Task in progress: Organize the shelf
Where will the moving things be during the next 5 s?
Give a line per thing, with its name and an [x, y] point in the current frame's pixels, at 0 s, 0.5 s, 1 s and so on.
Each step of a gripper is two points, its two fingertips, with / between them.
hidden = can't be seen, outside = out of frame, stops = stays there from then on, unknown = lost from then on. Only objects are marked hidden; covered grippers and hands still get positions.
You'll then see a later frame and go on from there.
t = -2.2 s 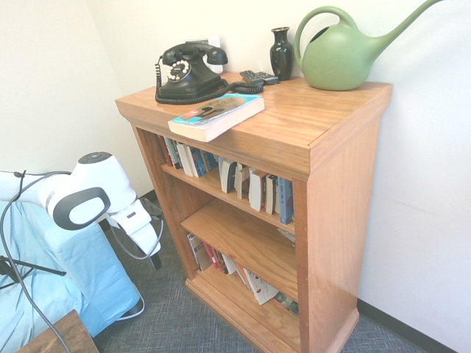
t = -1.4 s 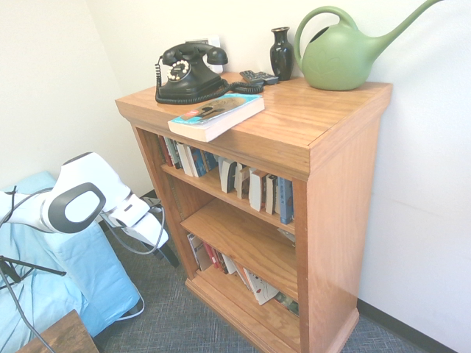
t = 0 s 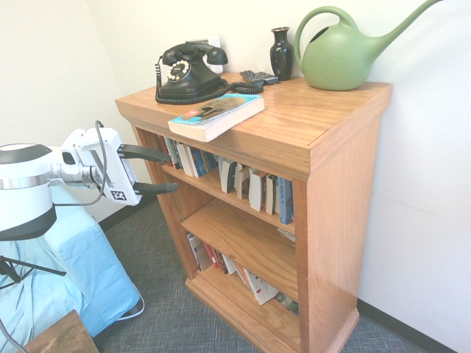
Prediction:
blue paperback book: [217, 115] [217, 115] [217, 115] [217, 115] [217, 115] [217, 115] [217, 115] [206, 116] [195, 118] [182, 124] [164, 150]
gripper: [167, 159]/[175, 185] [163, 135]/[174, 163] [176, 120]/[186, 148] [195, 111]/[203, 139] [203, 110]/[210, 138] [206, 113]/[211, 133] [208, 117]/[210, 127] [205, 116]/[207, 122] [190, 116]/[192, 122] [168, 134]/[169, 137] [145, 164]/[146, 165]

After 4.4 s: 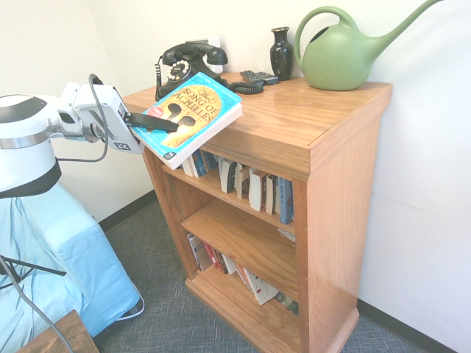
blue paperback book: [186, 119] [167, 145] [149, 170] [147, 186] [161, 189] [170, 185] [178, 182] [183, 179] [187, 175] [191, 172] [194, 171]
gripper: [173, 129]/[175, 134] [149, 158]/[150, 160] [139, 185]/[138, 185] [138, 198]/[136, 197] [154, 199]/[151, 198] [167, 189]/[164, 189] [176, 190]/[173, 189] [176, 189]/[173, 188] [182, 182]/[179, 181] [186, 178]/[183, 177] [187, 175]/[184, 174]

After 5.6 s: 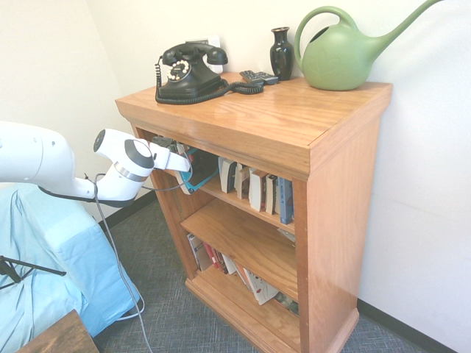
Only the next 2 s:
gripper: [194, 170]/[191, 170] [195, 170]/[192, 169] [196, 170]/[191, 169] [196, 175]/[184, 172] [183, 188]/[168, 183]

